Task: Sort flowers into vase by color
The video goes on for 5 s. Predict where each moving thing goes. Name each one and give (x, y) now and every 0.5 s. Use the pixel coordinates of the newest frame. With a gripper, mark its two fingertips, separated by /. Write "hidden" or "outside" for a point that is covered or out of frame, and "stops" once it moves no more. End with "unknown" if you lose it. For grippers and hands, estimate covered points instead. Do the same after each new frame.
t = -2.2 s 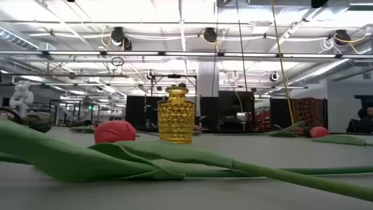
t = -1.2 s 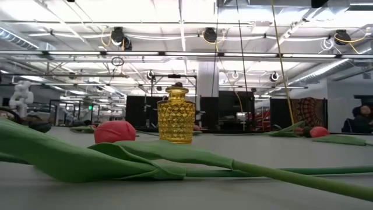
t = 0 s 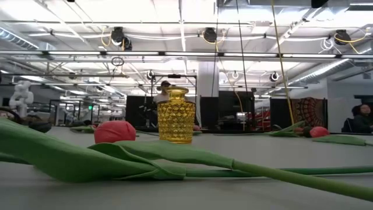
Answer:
robot's right gripper: outside outside outside outside (283, 29)/(283, 29) (301, 56)/(301, 56) (325, 74)/(325, 74) (328, 82)/(330, 83) (328, 86)/(336, 88) (327, 87)/(335, 89) (324, 86)/(332, 89)

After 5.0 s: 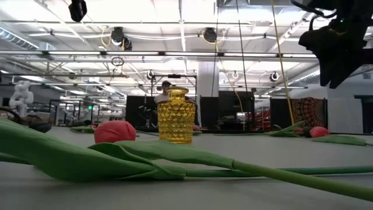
robot's right gripper: (324, 86)/(332, 89) (317, 84)/(325, 87) (321, 89)/(330, 91) (333, 93)/(341, 93) (335, 101)/(344, 101) (323, 99)/(331, 101) (331, 97)/(339, 99) (331, 101)/(340, 102) (329, 106)/(339, 107) (337, 123)/(347, 123) (331, 125)/(341, 125)

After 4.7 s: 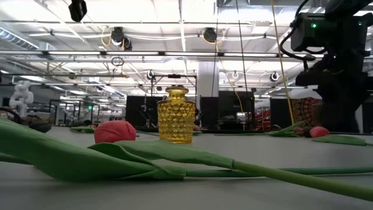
red tulip with green stem: (346, 139) (346, 139) (346, 139) (346, 139) (346, 139) (346, 139) (346, 139) (347, 139) (347, 139) (338, 129) (319, 109)
robot's right gripper: (335, 123)/(345, 123) (329, 125)/(339, 125) (327, 125)/(337, 125) (328, 131)/(338, 131) (329, 137)/(340, 137) (329, 137)/(339, 138) (329, 141)/(338, 142) (334, 142)/(335, 142) (335, 142)/(335, 142) (329, 138)/(329, 138) (295, 104)/(295, 104)

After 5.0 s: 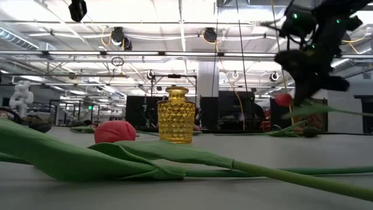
red tulip with green stem: (319, 109) (287, 61) (252, 25) (219, 6) (198, 4) (180, 2) (176, 5) (171, 8) (168, 10) (167, 11) (161, 12)
robot's right gripper: (295, 104)/(295, 104) (261, 53)/(261, 53) (235, 10)/(235, 10) outside outside outside outside outside outside outside outside

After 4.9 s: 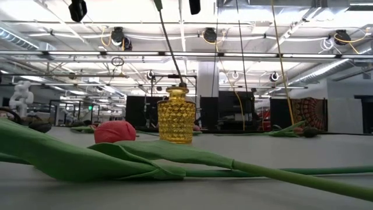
red tulip with green stem: (161, 12) (161, 11) (162, 13) (162, 14) (162, 22) (164, 29) (168, 36) (171, 45) (171, 49) (172, 45) (173, 43)
yellow glass vase: (176, 117) (176, 117) (176, 117) (176, 117) (176, 117) (176, 117) (176, 117) (176, 117) (213, 115) (216, 116) (218, 117)
robot's right gripper: outside outside outside outside outside (154, 0)/(154, 0) (158, 11)/(158, 11) (161, 21)/(161, 21) (153, 24)/(153, 24) (152, 20)/(152, 20) (154, 18)/(154, 18)

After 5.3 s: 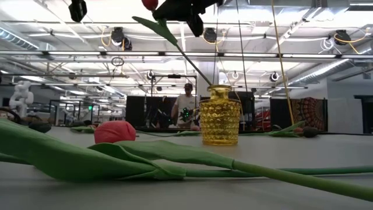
red tulip with green stem: (174, 44) (180, 43) (182, 39) (184, 36) (184, 32) (182, 27) (192, 35) (202, 38) (205, 40) stops
robot's right gripper: (155, 15)/(155, 15) (161, 13)/(161, 13) (167, 5)/(167, 5) (167, 6)/(167, 6) (167, 4)/(167, 4) outside (178, 6)/(178, 6) (188, 8)/(188, 8) (193, 8)/(193, 8) stops

